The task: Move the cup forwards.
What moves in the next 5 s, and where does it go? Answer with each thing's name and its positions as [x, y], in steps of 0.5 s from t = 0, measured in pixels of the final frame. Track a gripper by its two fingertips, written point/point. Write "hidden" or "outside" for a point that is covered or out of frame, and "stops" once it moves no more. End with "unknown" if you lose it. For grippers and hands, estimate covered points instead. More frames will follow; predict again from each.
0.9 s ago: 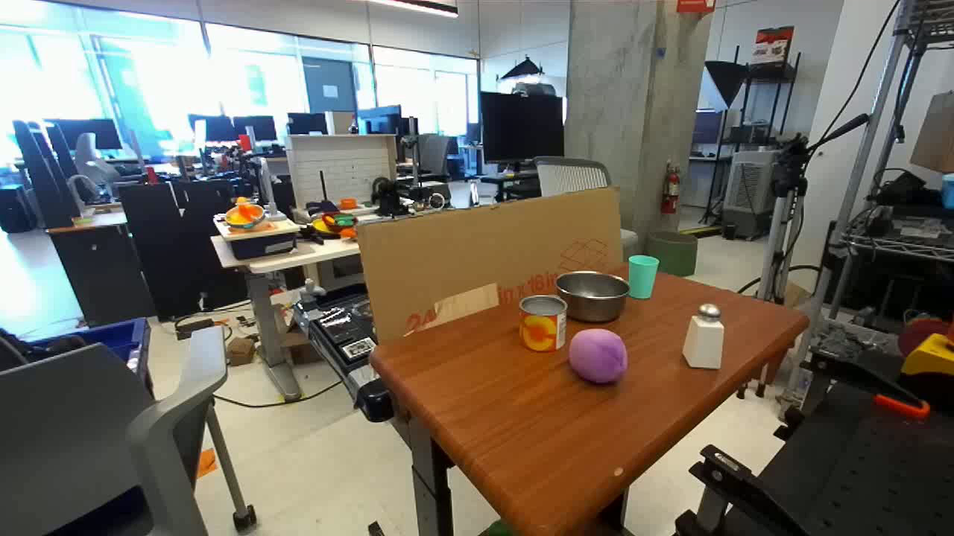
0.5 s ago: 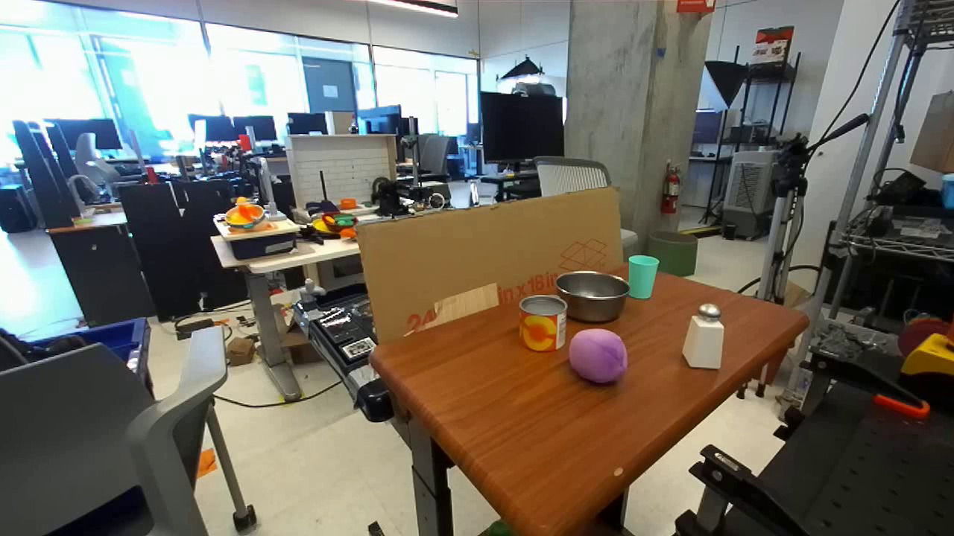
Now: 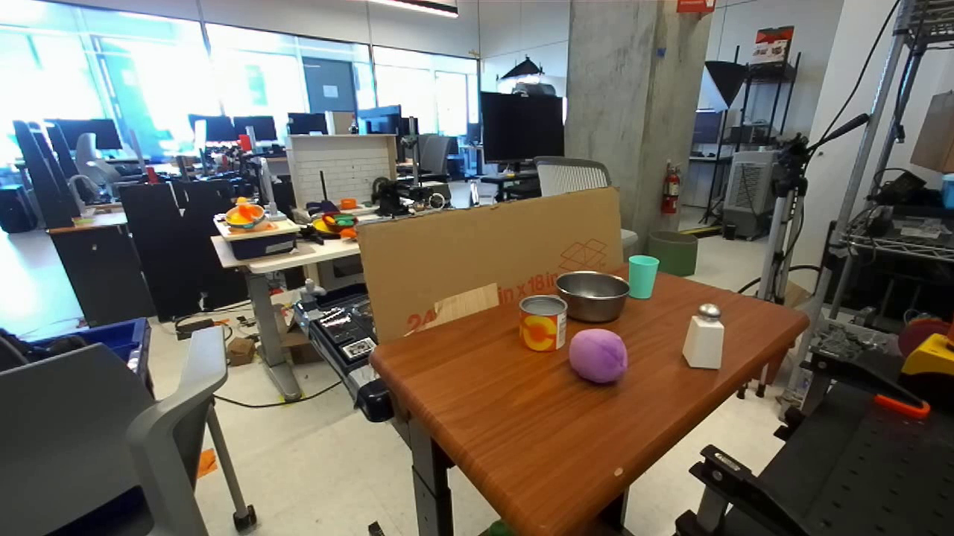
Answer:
teal plastic cup: [642, 275] [642, 275] [642, 275] [642, 275] [642, 275] [642, 275] [644, 276] [645, 277] [656, 277] [661, 270] [676, 250]
gripper: outside [809, 160]/[745, 192] [754, 176]/[693, 195] [728, 194]/[674, 206] [715, 216]/[660, 224] [713, 229]/[657, 238] [711, 246]/[655, 255] [714, 259]/[659, 268] [693, 266]/[667, 270] [675, 253]/[673, 253] [678, 233]/[676, 233]

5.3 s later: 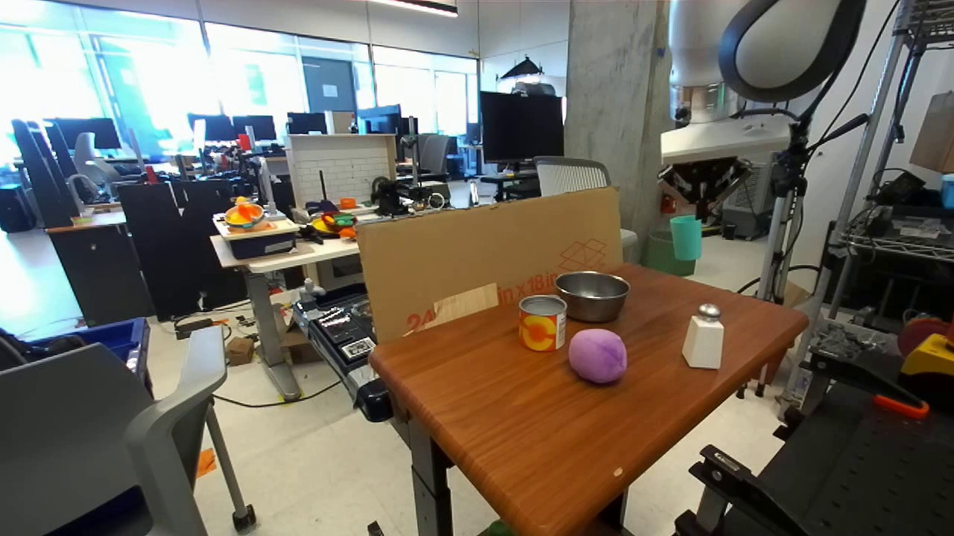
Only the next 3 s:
teal plastic cup: [686, 238] [723, 224] [751, 249] [778, 277] [777, 286] [772, 293] [767, 296]
gripper: [700, 219]/[698, 219] [739, 205]/[738, 205] [797, 241]/[795, 241] [800, 259]/[798, 259] [795, 270]/[793, 270] [789, 276]/[779, 275] [803, 275]/[754, 269]

